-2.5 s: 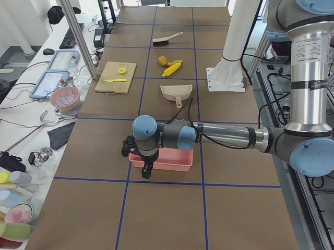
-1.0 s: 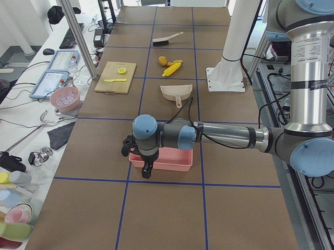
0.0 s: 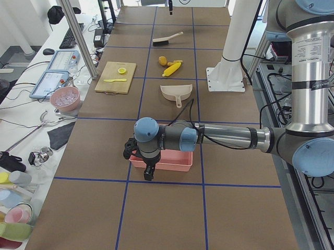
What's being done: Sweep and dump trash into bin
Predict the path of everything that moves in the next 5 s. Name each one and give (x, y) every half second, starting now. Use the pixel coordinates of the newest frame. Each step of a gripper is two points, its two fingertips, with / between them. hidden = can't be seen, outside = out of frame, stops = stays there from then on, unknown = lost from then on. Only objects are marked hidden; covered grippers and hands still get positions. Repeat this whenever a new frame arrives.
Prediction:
hand brush with black bristles: (165, 40) (165, 40) (165, 40) (165, 40) (165, 39) (162, 37) (159, 35) (157, 34) (154, 32) (152, 32) (156, 33)
robot's left gripper: (151, 177)/(156, 159) (150, 168)/(155, 151) (139, 143)/(146, 128) (136, 114)/(146, 102) (150, 95)/(163, 87) (162, 89)/(175, 86) (165, 92)/(179, 91) (167, 99)/(180, 99) (169, 101)/(182, 101) (170, 104)/(182, 104) (173, 106)/(180, 106)
robot's right gripper: (171, 17)/(171, 13) (175, 29)/(173, 25) (179, 37)/(177, 33) (181, 40)/(179, 36) (181, 40)/(180, 38) (180, 38)/(179, 36) (176, 35)/(176, 34) (174, 34)/(174, 33) (171, 34)/(171, 33) (169, 29)/(169, 29) (168, 27)/(168, 26)

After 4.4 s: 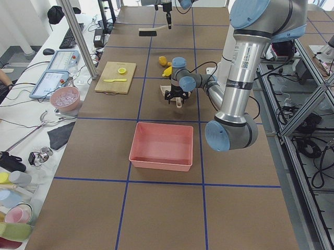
beige dustpan: (176, 93) (175, 94) (174, 94) (173, 94) (169, 91) (166, 87) (164, 86) stops
hand brush with black bristles: (151, 31) (155, 33) (158, 35) (162, 36) (165, 41) (168, 46) (169, 51) (170, 54) (170, 57) (170, 60) (171, 63)
yellow corn cob: (172, 69) (172, 69) (172, 69) (172, 69) hidden hidden hidden hidden hidden hidden (171, 78)
robot's left gripper: (169, 103)/(182, 103) (171, 106)/(181, 106) (175, 105)/(181, 105) (173, 106)/(177, 106) (169, 101)/(173, 101) (165, 98)/(169, 97) (162, 95)/(167, 95) stops
robot's right gripper: (171, 31)/(170, 31) (168, 26)/(167, 26) (174, 27)/(174, 27) (180, 35)/(180, 35) (184, 45)/(184, 45) (185, 47)/(185, 46) (187, 50)/(187, 49) (188, 53)/(188, 53) (188, 56)/(188, 56) (190, 61)/(190, 60) (189, 64)/(189, 64)

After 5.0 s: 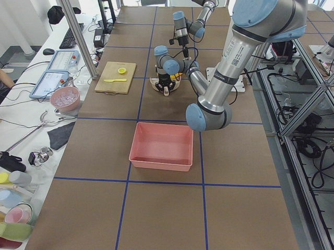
beige dustpan: (165, 84) (165, 84) (165, 84) (165, 84) (166, 84) (166, 84) (166, 84) (166, 83) (166, 83) (165, 82) (160, 80)
hand brush with black bristles: (171, 63) (164, 59) (168, 55) (174, 52) (180, 56) (185, 61) (183, 64) (182, 67) (176, 61) (169, 54) (164, 47)
yellow corn cob: (171, 78) (171, 78) (171, 78) (171, 78) (173, 76) (175, 75) (174, 77) (173, 79) (173, 77) (173, 73) (169, 68)
robot's right gripper: (188, 65)/(189, 64) (183, 60)/(184, 59) (181, 49)/(182, 49) (193, 49)/(193, 49) (203, 54)/(203, 53) (204, 58)/(204, 57) (202, 62)/(203, 61) (200, 64)/(201, 63) (196, 61)/(197, 60) (188, 54)/(189, 53) (177, 44)/(178, 43)

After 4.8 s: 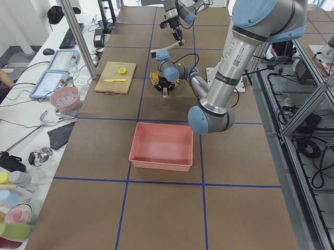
beige dustpan: (165, 81) (154, 78) (142, 74) (134, 76) (133, 91) (132, 106) (140, 124) (153, 141) (162, 145) (170, 149) (176, 152)
hand brush with black bristles: (164, 49) (164, 44) (164, 38) (165, 33) (166, 34) stops
yellow corn cob: (173, 71) (164, 65) (155, 59) (148, 58) (147, 70) (145, 83) (151, 99) (163, 115) (171, 121) (178, 127) (183, 133)
yellow-brown potato: (156, 78) (146, 75) (136, 73) (129, 76) (130, 93) (131, 110) (139, 129) (153, 145) (161, 149) (168, 152) (173, 154)
knobbly ginger root: hidden hidden hidden hidden hidden (137, 102) (144, 112) (157, 129) (166, 135) (175, 141) (180, 145)
robot's left gripper: (163, 94)/(167, 94) (159, 90)/(163, 90) (149, 87)/(154, 87) (135, 90)/(140, 89) (135, 102)/(141, 100) (144, 123)/(150, 120) (161, 147)/(166, 143) (176, 163)/(181, 158) (187, 170)/(192, 166) (192, 170)/(198, 166) (195, 168)/(201, 165)
robot's right gripper: (182, 48)/(183, 47) (173, 40)/(174, 39) (179, 33)/(179, 33) (182, 33)/(182, 33) (181, 35)/(181, 34) (180, 35)/(180, 32) (177, 32)/(177, 28) (170, 23)/(169, 18) (169, 10)/(167, 4) (174, 6)/(172, 1) (174, 5)/(172, 1)

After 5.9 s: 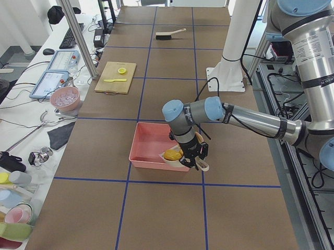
beige dustpan: (183, 154) (183, 153) (182, 151) (174, 142) (166, 134) (159, 125) (154, 112) (149, 99) (146, 87) (157, 87) (169, 87)
yellow corn cob: (187, 142) (171, 143) (156, 144) stops
yellow-brown potato: (173, 155) (158, 150) (144, 145) stops
knobbly ginger root: (182, 148) (175, 148) (168, 148) (169, 147) stops
robot's left gripper: (198, 169)/(203, 165) (195, 167)/(200, 163) (195, 163)/(200, 159) (197, 159)/(202, 155) (190, 148)/(195, 144) (176, 132)/(182, 128) (166, 115)/(170, 111) (153, 108)/(158, 104) (156, 102)/(162, 100) (166, 100)/(171, 99) (175, 100)/(180, 100)

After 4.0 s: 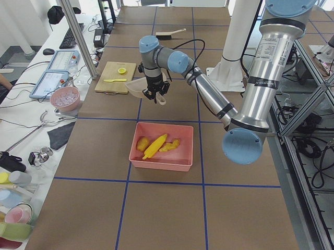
beige dustpan: (145, 87) (156, 87) (168, 87) (176, 87) (174, 90) (172, 92) (169, 94) (164, 96) (160, 97) stops
robot's left gripper: (156, 103)/(161, 101) (166, 101)/(171, 100) (175, 100)/(180, 99) (177, 102)/(181, 101) (176, 104)/(181, 104) (174, 106)/(179, 106) (167, 108)/(171, 108) (160, 108)/(165, 108) (157, 107)/(162, 107) (152, 105)/(164, 105) (146, 102)/(160, 102)

